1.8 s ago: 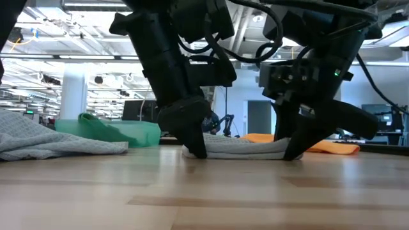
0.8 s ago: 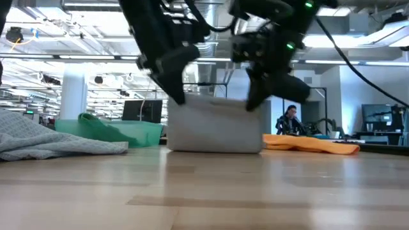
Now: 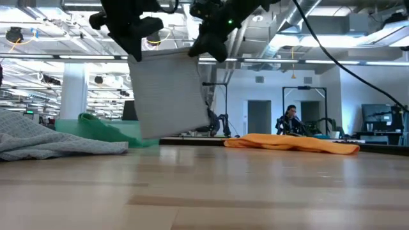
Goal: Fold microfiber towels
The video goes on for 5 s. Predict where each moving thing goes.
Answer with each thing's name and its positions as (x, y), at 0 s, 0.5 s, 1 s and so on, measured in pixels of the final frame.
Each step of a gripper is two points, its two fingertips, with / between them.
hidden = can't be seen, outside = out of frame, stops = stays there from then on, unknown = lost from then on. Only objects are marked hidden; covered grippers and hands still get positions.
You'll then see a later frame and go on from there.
folded gray towel: (169, 93) (160, 100) (145, 103) (133, 102) (130, 102) (129, 105) (116, 112) (116, 113) (116, 119) stops
robot's left gripper: (135, 62)/(135, 62) (127, 65)/(127, 65) (110, 79)/(110, 79) (102, 77)/(102, 77) (98, 78)/(98, 78) (100, 85)/(100, 85) (96, 88)/(96, 88) (92, 91)/(92, 91) (84, 107)/(84, 107) (79, 106)/(84, 109) (72, 87)/(79, 91)
robot's right gripper: (192, 56)/(192, 56) (183, 59)/(183, 59) (166, 68)/(166, 68) (156, 71)/(156, 71) (153, 68)/(153, 67) (154, 70)/(154, 69) (156, 68)/(157, 65) (162, 74)/(165, 66) (183, 52)/(186, 47) (183, 40)/(186, 36) (186, 33)/(188, 30)

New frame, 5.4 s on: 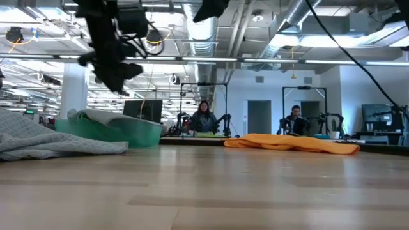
robot's left gripper: (115, 92)/(120, 94) (125, 121)/(130, 124) (123, 128)/(128, 131) (126, 112)/(131, 114) (102, 113)/(106, 114) (96, 121)/(101, 124) (113, 117)/(117, 120) (111, 117)/(116, 119) (116, 123)/(121, 125) (125, 99)/(130, 101) (108, 120)/(113, 122)
robot's right gripper: (195, 22)/(196, 19) (207, 7)/(208, 6) stops

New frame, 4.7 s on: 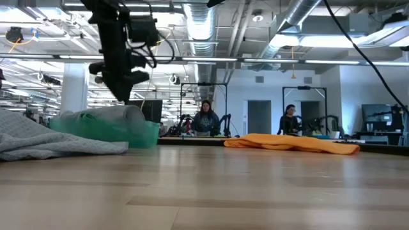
robot's left gripper: (121, 102)/(126, 104) (105, 127)/(109, 130) (123, 95)/(127, 97) (141, 57)/(144, 56) (146, 49)/(149, 48) (153, 44)/(156, 43) (155, 42)/(158, 41) stops
robot's right gripper: (208, 6)/(210, 5) (208, 6)/(209, 5) outside outside (307, 50)/(305, 51) (319, 104)/(323, 101) (320, 135)/(326, 131) (325, 146)/(331, 142) (334, 155)/(340, 150) (336, 155)/(339, 153) (334, 155)/(334, 155)

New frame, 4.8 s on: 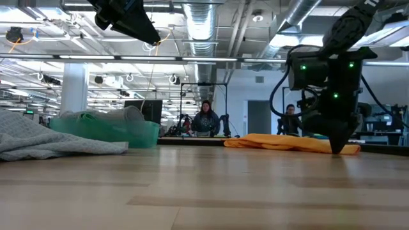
orange towel: (291, 143) (297, 144) (306, 144) (324, 141) (335, 139) (334, 136) (332, 131) (330, 127) (326, 122) stops
robot's left gripper: (155, 42)/(159, 41) (155, 44)/(159, 42) (167, 78)/(172, 78) (203, 88)/(207, 89) (251, 100)/(255, 102) (293, 119)/(297, 126) (289, 122)/(291, 129) (269, 128)/(270, 135) (259, 132)/(260, 137) (257, 135)/(257, 141) (254, 135)/(254, 135)
robot's right gripper: (335, 155)/(336, 154) (329, 156)/(329, 155) (318, 129)/(318, 129) (348, 108)/(348, 108) (353, 109)/(353, 109) (352, 105)/(352, 105) (347, 93)/(347, 93) (348, 77)/(347, 77) (344, 61)/(343, 62) stops

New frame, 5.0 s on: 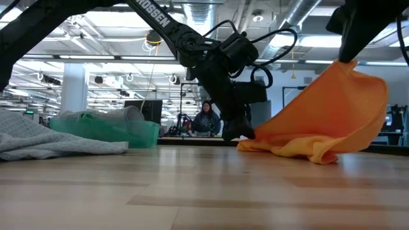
orange towel: (325, 119) (290, 109) (256, 99) (242, 91) (238, 97) (238, 110) (237, 115) (213, 143) (208, 150) stops
robot's left gripper: (254, 135)/(254, 135) (238, 106)/(238, 106) (221, 47)/(221, 47) (202, 43)/(202, 43) (190, 59)/(190, 59) (171, 81)/(171, 81) (127, 87)/(127, 87) (85, 84)/(85, 84) (83, 80)/(83, 80) (86, 80)/(86, 80) (87, 80)/(87, 80)
robot's right gripper: (343, 61)/(343, 61) (346, 55)/(345, 55) (311, 37)/(311, 37) (289, 34)/(289, 33) (288, 44)/(289, 43) (314, 78)/(314, 77) (353, 79)/(352, 79) outside outside/(408, 64) outside/(395, 42) (391, 44)/(355, 63)

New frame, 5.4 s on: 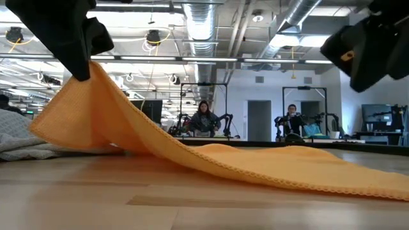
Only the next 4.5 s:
orange towel: (208, 150) (210, 151) (212, 152) (214, 152) (217, 146) (232, 126) (242, 124) (247, 130) (245, 116) (250, 99)
robot's left gripper: (87, 80)/(87, 80) (90, 80)/(90, 80) (92, 80)/(92, 80) (92, 80)/(92, 80) (92, 80)/(92, 80) (106, 81)/(106, 81) (139, 88)/(139, 88) (149, 106)/(149, 106) (186, 62)/(186, 62) (194, 49)/(194, 49)
robot's right gripper: (388, 73)/(351, 87) outside/(376, 156) (391, 167)/(349, 165) (383, 203)/(349, 194) (362, 196)/(360, 196) (346, 98)/(346, 98) (324, 106)/(324, 106) (323, 109)/(323, 109) (312, 74)/(312, 74) (304, 60)/(304, 60)

